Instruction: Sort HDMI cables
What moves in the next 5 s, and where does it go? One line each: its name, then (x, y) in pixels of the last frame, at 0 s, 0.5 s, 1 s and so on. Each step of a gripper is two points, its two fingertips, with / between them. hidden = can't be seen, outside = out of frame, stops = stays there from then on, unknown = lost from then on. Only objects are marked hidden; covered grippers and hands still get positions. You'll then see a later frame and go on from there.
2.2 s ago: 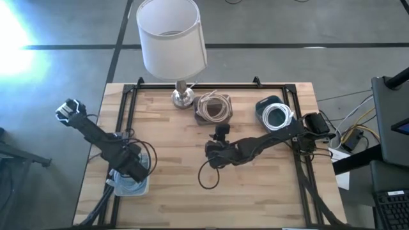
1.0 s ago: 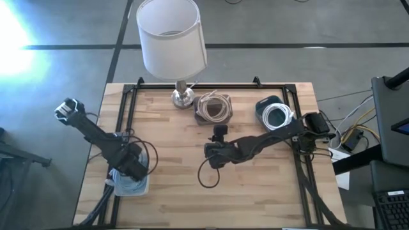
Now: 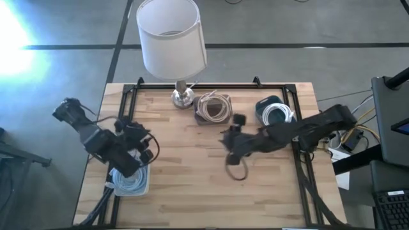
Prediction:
robot's left gripper: (150, 133)/(153, 137) (147, 123)/(150, 127) (161, 145)/(161, 150) (156, 135)/(155, 141) (157, 132)/(157, 137) (161, 128)/(162, 133) stops
robot's right gripper: (219, 140)/(220, 133) (244, 133)/(246, 128) (254, 138)/(253, 132) (258, 144)/(257, 138) (264, 145)/(262, 138) (267, 145)/(265, 138) (265, 146)/(263, 138) (264, 147)/(262, 139) stops

